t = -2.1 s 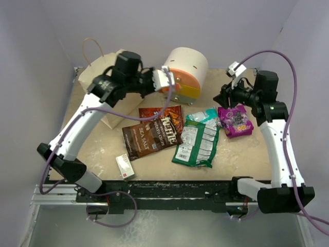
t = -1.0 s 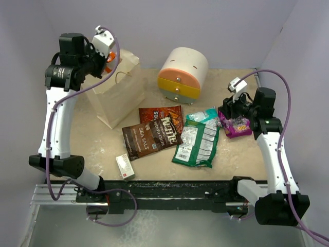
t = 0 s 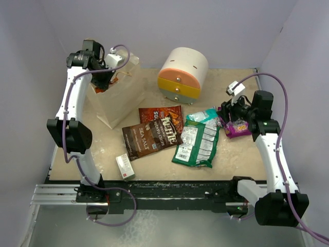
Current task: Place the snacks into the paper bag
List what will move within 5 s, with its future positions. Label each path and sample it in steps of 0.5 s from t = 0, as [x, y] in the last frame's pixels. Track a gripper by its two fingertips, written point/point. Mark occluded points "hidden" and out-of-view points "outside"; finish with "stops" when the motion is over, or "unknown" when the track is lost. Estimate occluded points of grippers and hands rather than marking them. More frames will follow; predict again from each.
purple snack pouch: [235, 121] [235, 121] [235, 121] [235, 121] [235, 121] [234, 123] [233, 122] [222, 113] [209, 105] [195, 107] [189, 114]
robot's left gripper: [106, 89]/[107, 89] [104, 90]/[106, 92] [99, 83]/[106, 89] [93, 64]/[108, 74] [95, 64]/[112, 75] [99, 72]/[116, 83] [108, 76]/[123, 90] [136, 88]/[143, 107] [156, 96]/[156, 117] [171, 90]/[168, 112] [182, 95]/[174, 115]
robot's right gripper: [217, 112]/[225, 105] [218, 112]/[227, 105] [219, 111]/[228, 105] [228, 117]/[238, 113] [225, 127]/[235, 121] [228, 132]/[236, 127] [232, 127]/[232, 127] [229, 112]/[229, 112] [216, 107]/[216, 107] [202, 108]/[202, 108] [194, 113]/[194, 113]

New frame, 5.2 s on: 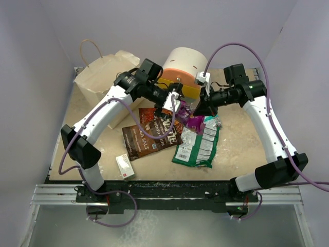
purple snack pouch: [188, 116] [189, 119] [187, 121] [179, 119] [165, 86] [144, 47] [117, 48] [109, 68] [115, 77] [118, 78] [116, 80]
robot's left gripper: [185, 98]/[176, 118] [190, 108]/[181, 124] [188, 113]/[183, 122] [178, 117]/[175, 124] [157, 77]/[158, 84] [137, 43]/[142, 49] [104, 43]/[110, 49] [105, 61]/[110, 66] [114, 73]/[118, 77] [119, 80]/[123, 83] [119, 79]/[124, 84]
robot's right gripper: [193, 114]/[193, 114] [192, 114]/[192, 114] [193, 116]/[193, 116] [195, 112]/[197, 104] [212, 91]/[219, 85] [215, 106]/[221, 101] [222, 106]/[230, 101] [220, 110]/[227, 105] [219, 115]/[225, 111] stops

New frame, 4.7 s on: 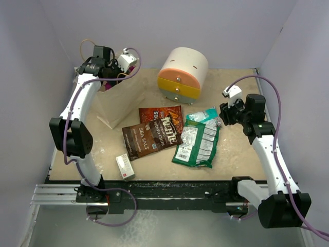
purple snack pouch: [118, 78] [115, 81] [113, 85] [113, 85] [113, 85] [113, 85] hidden hidden hidden hidden [112, 86]
teal snack pouch: [204, 121] [204, 121] [204, 121] [204, 121] [204, 121] [204, 121] [204, 114] [204, 107] [199, 103] [188, 105] [186, 107]
robot's left gripper: [120, 81]/[123, 84] [119, 76]/[125, 83] [107, 63]/[118, 75] [100, 54]/[116, 70] [110, 66]/[125, 81] [112, 69]/[127, 84] [114, 71]/[128, 86] [124, 74]/[136, 91] [151, 83]/[158, 99] [174, 92]/[180, 103] [183, 103]/[184, 106]
robot's right gripper: [220, 115]/[227, 110] [220, 115]/[227, 111] [217, 118]/[225, 113] [212, 127]/[220, 121] [212, 117]/[221, 113] [208, 122]/[217, 119] [210, 120]/[210, 120] [215, 108]/[215, 108] [211, 99]/[211, 99] [201, 100]/[201, 99] [200, 102]/[200, 101]

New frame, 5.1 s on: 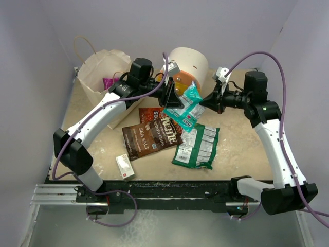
teal snack pouch: [186, 108] [166, 87] [143, 64] [122, 55] [102, 53] [101, 68] [104, 79] [105, 86] [105, 89] [105, 89] hidden
robot's left gripper: [184, 104]/[184, 106] [178, 104]/[178, 104] [144, 69]/[144, 69] [100, 50]/[101, 51] [94, 53]/[95, 53] [99, 65]/[100, 66] [106, 77]/[106, 78] [106, 81]/[109, 86] [100, 69]/[109, 81] [85, 52]/[102, 67] [101, 61]/[118, 77]
robot's right gripper: [200, 102]/[200, 102] [201, 112]/[207, 101] [206, 115]/[215, 106] [208, 119]/[216, 110] [209, 119]/[218, 110] [210, 119]/[219, 110] [210, 119]/[219, 110] [211, 118]/[220, 109] [211, 119]/[220, 110] [211, 129]/[220, 120] [209, 133]/[217, 124]

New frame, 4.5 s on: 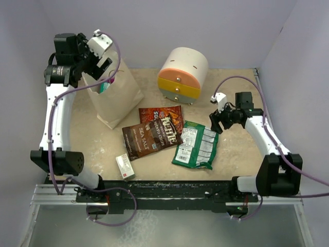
green chip bag: [196, 146] [197, 145] [197, 145] [202, 129] [202, 112] [194, 105] [193, 108] [187, 110] [163, 75] [132, 40] [97, 41]
robot's left gripper: [85, 52]/[102, 68] [101, 61]/[117, 77] [130, 82]/[140, 99] [145, 90]/[151, 107] [164, 95]/[168, 111] [174, 89]/[178, 102] [185, 97]/[185, 103] [183, 103]/[183, 106] [158, 78]/[159, 81] [121, 31]/[126, 35] [87, 27]/[93, 30]
robot's right gripper: [211, 129]/[220, 120] [209, 133]/[217, 124] [212, 132]/[212, 132] [217, 116]/[217, 115] [215, 98]/[215, 98] [208, 89]/[208, 89] [204, 90]/[204, 90] [201, 96]/[203, 92] [205, 101]/[213, 88] [206, 102]/[215, 90] [206, 104]/[215, 92]

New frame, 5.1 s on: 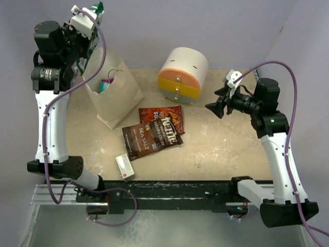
green chip bag: [87, 41] [101, 57] [105, 64] [103, 77] [103, 81] [104, 82] [105, 87] [108, 90] [110, 90] stops
robot's left gripper: [85, 34]/[90, 37] [96, 50]/[100, 53] [99, 56]/[103, 59] [104, 77]/[107, 79] [99, 72]/[110, 78] [99, 67]/[108, 72] [107, 81]/[110, 83] [118, 91]/[120, 92] [111, 85]/[117, 88] [91, 62]/[105, 70] [79, 54]/[100, 65]
robot's right gripper: [206, 104]/[215, 92] [206, 105]/[214, 93] [206, 106]/[214, 94] [206, 106]/[214, 94] [205, 107]/[214, 94] [206, 107]/[214, 95] [206, 107]/[215, 95] [206, 107]/[215, 95] [206, 107]/[216, 95] [195, 111]/[203, 99] [174, 126]/[180, 116]

